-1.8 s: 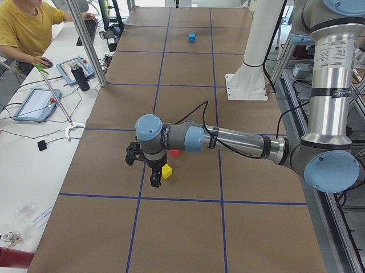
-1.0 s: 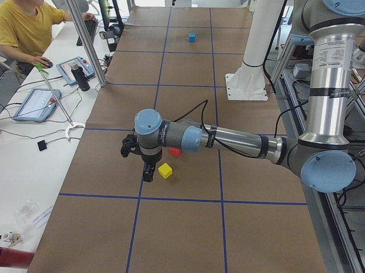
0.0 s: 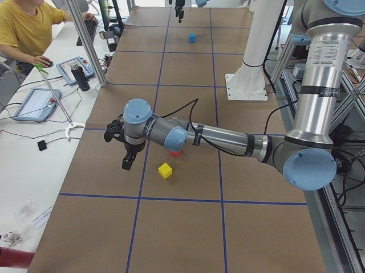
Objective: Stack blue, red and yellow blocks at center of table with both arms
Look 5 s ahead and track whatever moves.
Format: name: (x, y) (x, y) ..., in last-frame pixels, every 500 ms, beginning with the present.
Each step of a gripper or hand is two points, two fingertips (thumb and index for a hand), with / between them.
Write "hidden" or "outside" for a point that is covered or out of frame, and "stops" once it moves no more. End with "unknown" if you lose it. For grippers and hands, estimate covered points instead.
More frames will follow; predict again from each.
blue block: (192, 38) (192, 38) (192, 38) (192, 38) (187, 42) (180, 50) (173, 59) (171, 74) (171, 80) stops
robot's right gripper: (180, 24)/(177, 19) (189, 37)/(188, 31) (191, 40)/(190, 35) (192, 42)/(190, 38) (189, 44)/(187, 41) (178, 51)/(177, 48) (171, 65)/(170, 62) (169, 82)/(169, 77) (170, 86)/(170, 82) (170, 88)/(171, 81) (163, 77)/(164, 70)

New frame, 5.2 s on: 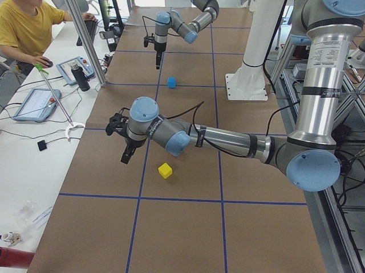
red block: (175, 150) (175, 150) (175, 150) (176, 149) (176, 149) (171, 134) (166, 117) (163, 99) (164, 79) (166, 77) (169, 76)
hand on the left: (47, 59)/(51, 63) (47, 59)/(51, 63) (47, 59)/(51, 63) (46, 57)/(49, 62) (44, 56)/(46, 60) (42, 43)/(46, 48) (41, 27)/(46, 33) (41, 21)/(46, 27) (41, 22)/(46, 28) (41, 19)/(46, 25) (40, 16)/(46, 21)
hand on the right: (90, 19)/(96, 20) (90, 19)/(96, 20) (90, 19)/(96, 19) (80, 16)/(86, 17) (67, 13)/(73, 15) (55, 18)/(57, 19) (43, 24)/(40, 24) (37, 31)/(32, 32) (36, 36)/(30, 40) (34, 38)/(29, 41) (32, 39)/(27, 43)
robot's left gripper: (126, 160)/(136, 143) (141, 145)/(148, 129) (161, 150)/(166, 137) (169, 152)/(174, 139) (173, 152)/(178, 141) (175, 149)/(178, 142) (166, 130)/(168, 123) (159, 100)/(161, 94) (161, 82)/(162, 77) (168, 77)/(169, 73) (168, 79)/(169, 74)
robot's right gripper: (157, 68)/(158, 61) (150, 39)/(150, 33) (159, 22)/(158, 17) (164, 19)/(162, 14) (164, 19)/(162, 14) (164, 19)/(162, 14) (166, 19)/(164, 14) (173, 14)/(170, 9) (179, 11)/(176, 5) stops

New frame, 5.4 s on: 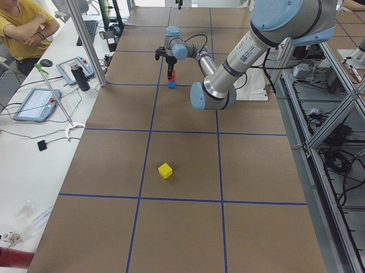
hand on the left: (40, 14)/(46, 18) (50, 21)/(55, 25) (59, 28)/(64, 32) (64, 31)/(67, 35) (52, 21)/(52, 21) (39, 11)/(36, 8) (32, 5)/(26, 0) stops
hand on the right: (30, 40)/(25, 44) (34, 40)/(29, 44) (38, 41)/(33, 44) (42, 41)/(37, 44) (43, 40)/(39, 45) (45, 40)/(41, 45) stops
robot's left gripper: (170, 80)/(171, 75) (170, 80)/(171, 75) (170, 80)/(171, 75) (169, 80)/(170, 75) (169, 80)/(170, 75) (169, 81)/(171, 76) (170, 80)/(171, 76) (170, 81)/(171, 75) (168, 77)/(170, 68) (157, 83)/(162, 74) (137, 113)/(148, 103)
robot's right gripper: (179, 10)/(177, 5) (179, 10)/(177, 5) (180, 10)/(177, 5) (180, 10)/(177, 5) (180, 10)/(177, 5) (180, 10)/(177, 5) (180, 10)/(177, 5) (180, 10)/(177, 5) (180, 10)/(177, 5) (183, 9)/(181, 3) (186, 7)/(184, 2)

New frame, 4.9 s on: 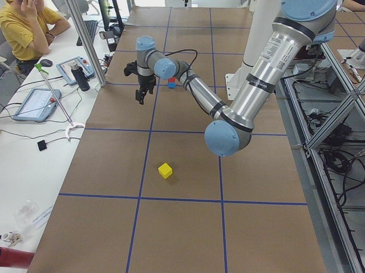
yellow block: (165, 171) (165, 171) (165, 171) (165, 171) (165, 171) (165, 171) (165, 169) (163, 162) (161, 154) (159, 144) (153, 115)
hand on the left: (30, 6)/(24, 1) (36, 6)/(34, 2) (36, 6)/(34, 1) (35, 6)/(33, 1) (34, 7)/(31, 1) (33, 7)/(30, 1) (33, 7)/(29, 1) (32, 8)/(28, 1) (30, 8)/(26, 1) stops
hand on the right: (46, 39)/(42, 45) (46, 39)/(42, 45) (46, 39)/(42, 45) (46, 39)/(42, 45) (46, 39)/(42, 45) (46, 39)/(42, 45) (46, 38)/(42, 43) (43, 27)/(39, 29) (40, 17)/(36, 14) (38, 7)/(34, 1) (39, 7)/(34, 2)
robot's left gripper: (142, 104)/(151, 94) (133, 148)/(146, 137) (144, 167)/(154, 153) (157, 168)/(165, 155) (159, 172)/(169, 159) (159, 174)/(170, 162) (162, 175)/(172, 163) (162, 176)/(172, 165) (163, 169)/(169, 162) (155, 148)/(160, 142) (148, 120)/(151, 113)

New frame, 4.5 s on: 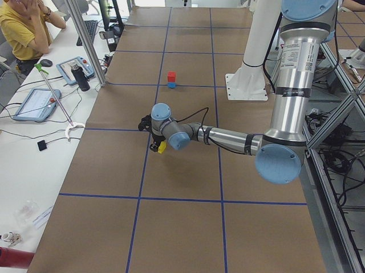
yellow block: (159, 146) (153, 117) (156, 92) (164, 69) (167, 68) (170, 69) stops
robot's left gripper: (156, 151)/(161, 144) (148, 122)/(151, 115) (154, 93)/(156, 87) (163, 73)/(163, 67) (169, 72)/(169, 67) (171, 74)/(172, 69) stops

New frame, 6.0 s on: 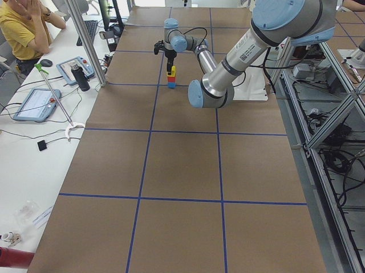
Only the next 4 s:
robot's left gripper: (169, 75)/(172, 67) (170, 69)/(172, 60) (164, 86)/(170, 77) (151, 122)/(161, 110) (155, 177)/(163, 160) (160, 197)/(167, 178) (155, 199)/(158, 179) (152, 196)/(156, 176) (149, 188)/(154, 169)

